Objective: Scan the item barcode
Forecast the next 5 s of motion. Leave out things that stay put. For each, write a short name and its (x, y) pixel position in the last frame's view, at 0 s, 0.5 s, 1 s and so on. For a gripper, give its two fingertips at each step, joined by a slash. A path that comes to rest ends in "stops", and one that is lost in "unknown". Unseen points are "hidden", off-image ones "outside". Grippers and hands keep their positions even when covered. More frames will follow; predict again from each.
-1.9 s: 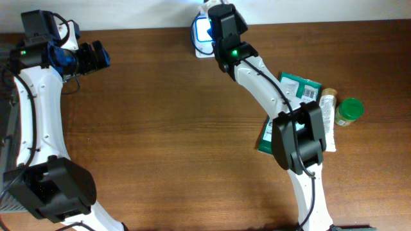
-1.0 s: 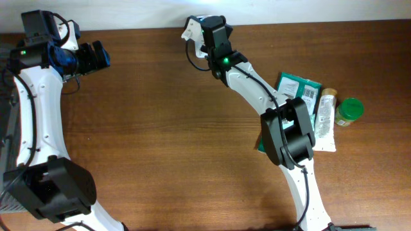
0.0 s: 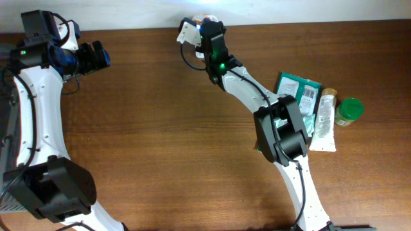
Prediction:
small orange tissue pack: (206, 21) hidden (278, 77) (309, 102) stops
robot's right gripper: (205, 22)/(205, 22) (210, 23)/(210, 23) (282, 74)/(282, 74) (311, 99)/(319, 102) (321, 82)/(342, 89) (348, 130)/(395, 144) (356, 157)/(405, 170) (350, 138)/(399, 147) (316, 128)/(357, 128) (307, 131)/(344, 130) (302, 137)/(336, 140)

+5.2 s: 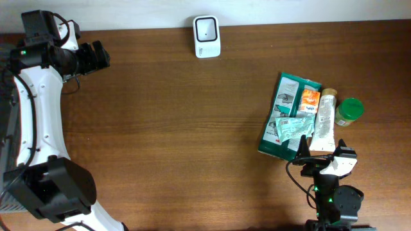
robot's left gripper: (78, 67)/(108, 56) (78, 67)/(108, 56) (72, 68)/(103, 57) (33, 51)/(74, 39) (52, 105)/(93, 96) (84, 139)/(123, 136) (90, 149)/(127, 146) stops

